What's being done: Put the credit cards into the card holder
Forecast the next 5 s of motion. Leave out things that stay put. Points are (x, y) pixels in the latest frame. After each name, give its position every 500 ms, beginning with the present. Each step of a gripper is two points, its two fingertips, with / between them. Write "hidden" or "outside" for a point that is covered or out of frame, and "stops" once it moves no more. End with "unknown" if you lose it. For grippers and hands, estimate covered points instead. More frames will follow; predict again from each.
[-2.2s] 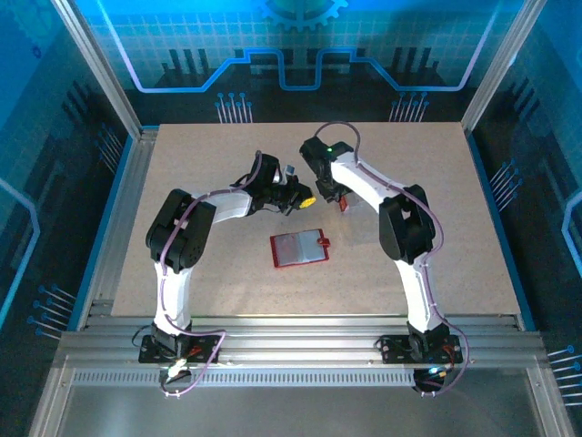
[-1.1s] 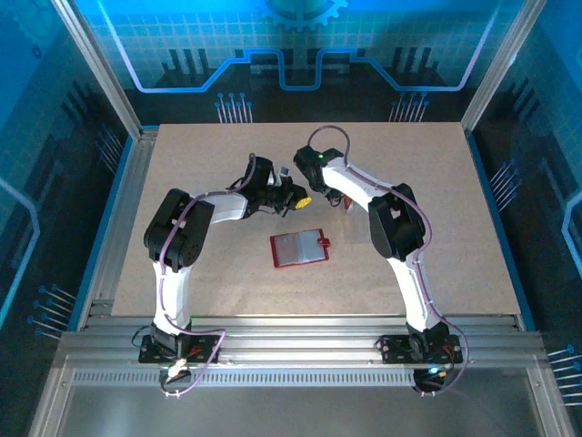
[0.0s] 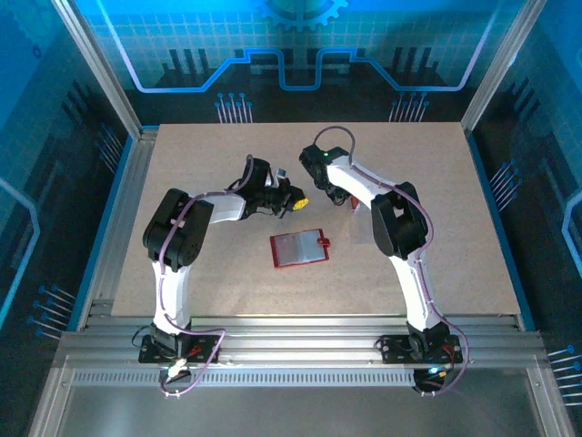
red credit card: (351, 196) (350, 194) (350, 193) (358, 201) (367, 209) (367, 209) (367, 210) (367, 210) (366, 208) (361, 202) (356, 196)
robot's left gripper: (307, 200)/(307, 200) (306, 200)/(306, 200) (306, 200)/(306, 200) (305, 203)/(306, 203) (305, 205)/(305, 205) (305, 206)/(305, 205) (305, 206)/(305, 205) (305, 206)/(305, 206) (304, 207)/(305, 207) (304, 208)/(304, 208) (294, 210)/(299, 204)
robot's right gripper: (355, 190)/(355, 190) (355, 189)/(355, 189) (359, 186)/(359, 186) (364, 194)/(364, 194) (366, 204)/(366, 204) (366, 207)/(369, 206) (369, 207)/(374, 206) (369, 209)/(378, 208) (369, 212)/(376, 211) (370, 211)/(371, 210) (368, 204)/(368, 204)

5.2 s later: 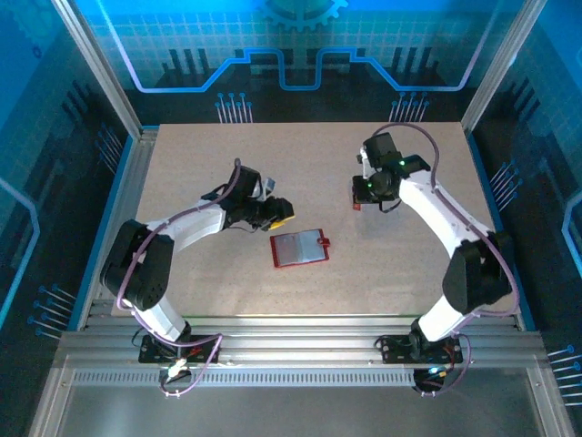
red credit card: (355, 194) (307, 224) (301, 229) (301, 230) (303, 230) (302, 230) (305, 227) (302, 227) (298, 228) (298, 231) (300, 238)
robot's left gripper: (284, 221)/(293, 215) (272, 246)/(281, 244) stops
robot's right gripper: (359, 197)/(360, 197) (311, 225)/(312, 225) (303, 231)/(304, 231) (306, 233)/(306, 233) (308, 231)/(309, 231) (307, 231)/(307, 231) (310, 228)/(311, 228) (306, 228)/(306, 228) (303, 230)/(303, 230) (301, 232)/(301, 232) (304, 238)/(305, 238)

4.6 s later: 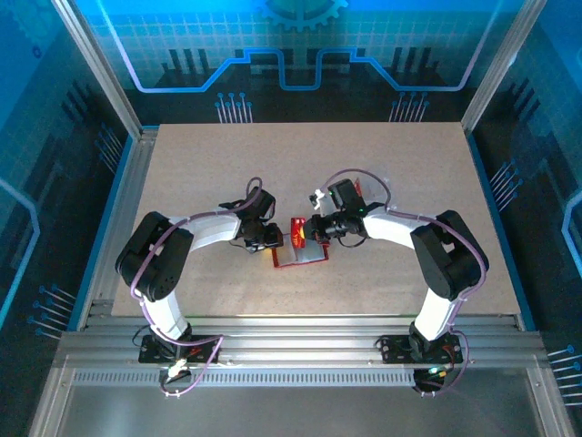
red credit card: (298, 232) (300, 239) (296, 245) (292, 248) stops
robot's right gripper: (302, 234)/(303, 234) (305, 240)/(305, 240) (303, 250)/(303, 250) (298, 248)/(298, 248) (294, 249)/(294, 249) (292, 248)/(299, 248) (294, 246)/(300, 245) (300, 241)/(301, 241) (297, 241)/(297, 241) (293, 240)/(293, 240) (303, 239)/(303, 239)

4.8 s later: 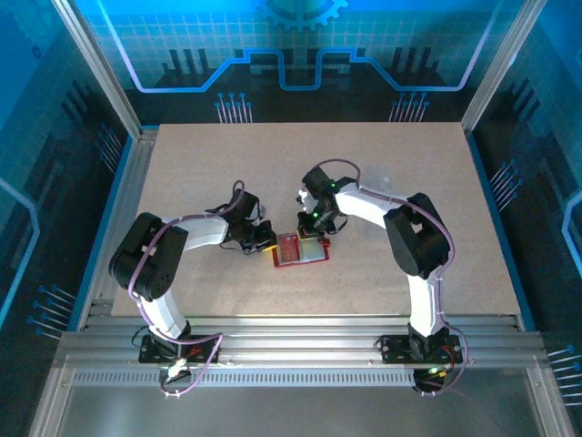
robot's right gripper: (302, 238)/(303, 238) (299, 239)/(299, 239) (299, 239)/(303, 238) (312, 235)/(320, 233) (313, 237)/(319, 234) (310, 235)/(319, 230) (309, 240)/(317, 236) (309, 239)/(309, 239) (312, 236)/(318, 233) (310, 235)/(317, 232) (311, 237)/(313, 235)

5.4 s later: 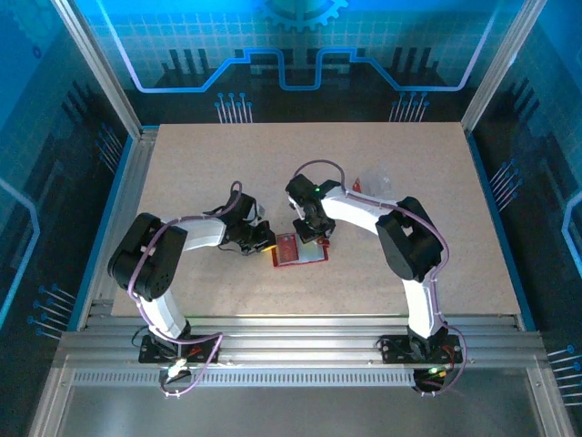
red credit card: (356, 194) (356, 194) (356, 194) (356, 194) (357, 194) (357, 193) (362, 192) (365, 191) (367, 190) (363, 191) (336, 207)
red credit card: (358, 193) (358, 193) (358, 193) (358, 193) (358, 193) (359, 193) (363, 192) (367, 191) (374, 192) (380, 192) hidden
clear plastic card stand: (372, 205) (372, 205) (372, 205) (372, 205) (372, 205) (373, 205) (377, 204) (380, 204) (390, 204) (398, 205) (400, 205)
robot's left gripper: (274, 245)/(275, 245) (274, 245)/(275, 245) (273, 245)/(275, 244) (261, 243)/(268, 240) stops
robot's right gripper: (310, 236)/(310, 236) (300, 234)/(301, 234) (276, 236)/(283, 235) (285, 227)/(295, 225) (345, 189)/(364, 183) (357, 193)/(374, 184) (363, 191)/(377, 182) (369, 189)/(375, 185) (375, 186)/(377, 185) (371, 187)/(372, 187) (334, 200)/(335, 200)

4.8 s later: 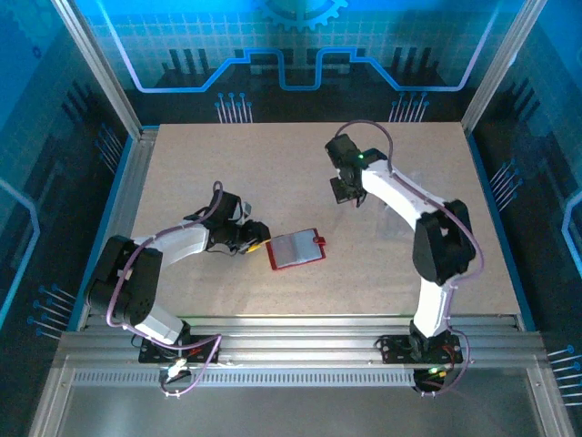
red credit card: (352, 194) (306, 233) (293, 229) (293, 231) (294, 231) (294, 235) (295, 239) (296, 245) (301, 254) (305, 260) (308, 265)
robot's left gripper: (260, 244)/(269, 239) (266, 247)/(279, 244) (266, 251)/(273, 250) stops
robot's right gripper: (350, 192)/(351, 192) (312, 230)/(313, 230) (300, 228)/(301, 228) (302, 228)/(302, 228) (302, 230)/(302, 230) (303, 232)/(303, 232) (305, 239)/(305, 239) (305, 244)/(305, 244) (311, 256)/(311, 256) (316, 261)/(316, 261) (318, 264)/(318, 264)

